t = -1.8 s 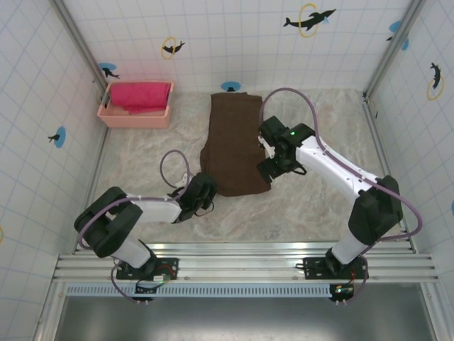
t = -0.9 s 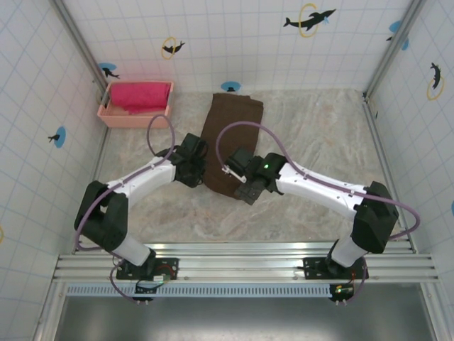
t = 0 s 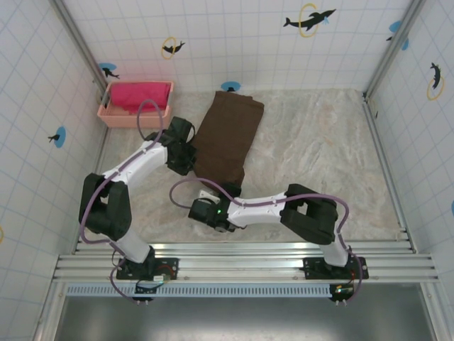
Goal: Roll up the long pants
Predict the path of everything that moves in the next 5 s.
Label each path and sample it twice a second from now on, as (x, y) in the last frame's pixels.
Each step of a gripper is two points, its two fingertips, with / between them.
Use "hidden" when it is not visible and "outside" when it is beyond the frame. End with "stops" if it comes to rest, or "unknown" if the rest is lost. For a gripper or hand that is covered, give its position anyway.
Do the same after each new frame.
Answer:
robot's left gripper: (191, 165)/(192, 164) (187, 166)/(187, 165) (177, 167)/(184, 155) (163, 172)/(177, 153) (174, 178)/(181, 159) (181, 172)/(187, 154) (186, 174)/(193, 156) (190, 166)/(194, 155) (196, 163)/(196, 162) stops
robot's right gripper: (226, 206)/(233, 184) (223, 189)/(232, 171) (229, 185)/(229, 183) (225, 187)/(226, 186) (223, 188)/(224, 187) (223, 188)/(223, 187) (223, 188)/(223, 187) (222, 188)/(223, 187) (222, 188)/(224, 186) (224, 173)/(240, 152) (211, 192)/(220, 168)

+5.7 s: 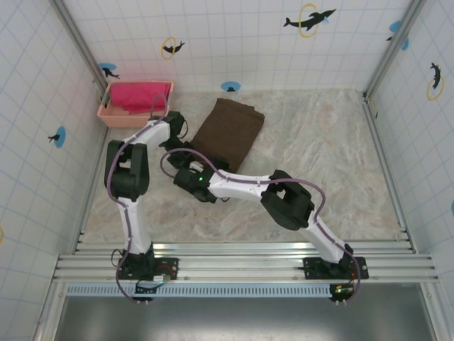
brown long pants: (225, 141) (225, 141) (225, 139) (227, 136) (228, 138) (230, 140) (234, 140) (242, 142) (245, 144) (244, 144) (240, 143)
robot's left gripper: (193, 169)/(194, 168) (193, 169)/(194, 168) (185, 169)/(201, 157) (174, 169)/(194, 158) (186, 171)/(198, 155) (197, 161)/(203, 146) (204, 158)/(204, 157) (206, 158)/(208, 156) (213, 165)/(215, 164) (211, 167)/(213, 166) (206, 169)/(207, 167)
robot's right gripper: (219, 181)/(225, 160) (224, 184)/(225, 174) (227, 180)/(227, 177) (234, 175)/(235, 173) (232, 181)/(233, 179) (231, 183)/(232, 181) (232, 184)/(233, 182) (237, 176)/(253, 156) (216, 177)/(228, 155) (238, 176)/(247, 154) (243, 179)/(251, 160)

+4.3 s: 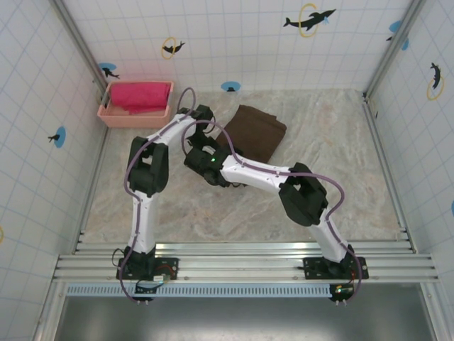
brown long pants: (245, 144) (241, 143) (239, 143) (236, 143) (235, 143) (234, 143) (234, 145) (233, 147) (232, 148) (233, 152) (234, 153)
robot's left gripper: (213, 166)/(214, 165) (207, 168)/(209, 167) (204, 169)/(206, 168) (189, 169)/(204, 162) (181, 152)/(199, 138) (191, 162)/(202, 144) (198, 162)/(208, 145) (204, 160)/(206, 157) (201, 157)/(203, 155) (204, 166)/(208, 164) (204, 169)/(207, 167)
robot's right gripper: (229, 171)/(239, 149) (244, 181)/(252, 160) (244, 174)/(246, 172) (241, 177)/(243, 174) (236, 178)/(239, 176) (232, 179)/(234, 177) (229, 181)/(232, 179) (224, 189)/(235, 178) (228, 181)/(243, 161) (216, 176)/(231, 155) (220, 184)/(233, 164)

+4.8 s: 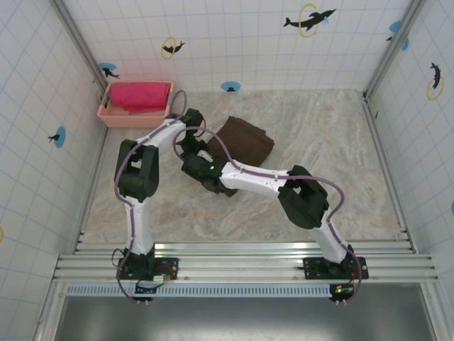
brown long pants: (234, 153) (235, 153) (235, 153) (233, 153) (232, 152) (230, 152) (227, 152) (221, 153) (220, 155) stops
robot's left gripper: (204, 169)/(207, 166) (204, 168)/(207, 166) (203, 167)/(206, 165) (200, 171)/(203, 168) (196, 170)/(208, 163) (176, 138)/(194, 125) (187, 156)/(202, 142) (194, 164)/(206, 148) (195, 163)/(200, 157) (193, 166)/(196, 164) (194, 165)/(198, 163)
robot's right gripper: (218, 178)/(232, 158) (221, 189)/(233, 170) (223, 189)/(228, 173) (232, 184)/(236, 170) (232, 185)/(233, 182) (232, 187)/(235, 183) (230, 186)/(233, 183) (215, 185)/(219, 182) (211, 186)/(214, 183) (216, 198)/(234, 183) (202, 181)/(218, 160)

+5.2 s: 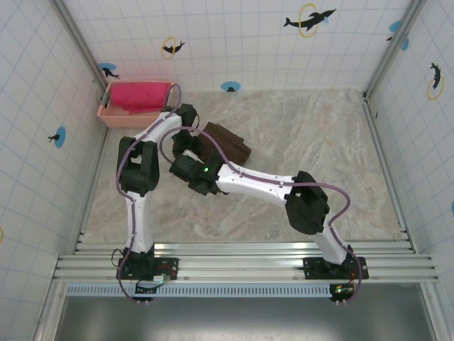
robot's left gripper: (194, 166)/(198, 163) (194, 167)/(197, 165) (193, 169)/(197, 167) (194, 169)/(198, 167) (163, 146)/(182, 133) (167, 154)/(184, 141) (181, 162)/(191, 146) (192, 161)/(201, 145) (195, 157)/(203, 143) (198, 153)/(206, 141) (203, 149)/(204, 147)
robot's right gripper: (204, 179)/(218, 157) (210, 183)/(220, 162) (213, 184)/(218, 166) (218, 179)/(219, 175) (226, 182)/(229, 178) (227, 180)/(231, 176) (225, 178)/(228, 175) (223, 178)/(227, 175) (221, 179)/(225, 176) (217, 180)/(221, 177) (215, 180)/(219, 177)

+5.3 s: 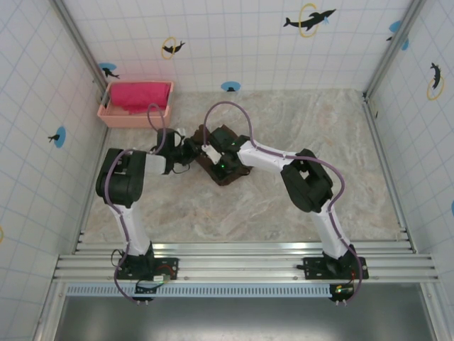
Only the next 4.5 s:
robot's left gripper: (202, 150)/(205, 147) (200, 154)/(204, 152) (202, 153)/(207, 151) (203, 155)/(208, 153) (203, 155)/(208, 152) (204, 157)/(209, 154) (194, 164)/(214, 153) (170, 144)/(188, 132) (177, 155)/(192, 141) (196, 162)/(210, 149)
robot's right gripper: (214, 180)/(219, 177) (220, 188)/(238, 172) (215, 176)/(233, 157) (219, 181)/(234, 162) (222, 184)/(229, 165) (228, 179)/(229, 175) (230, 182)/(235, 175) (227, 182)/(232, 176) stops

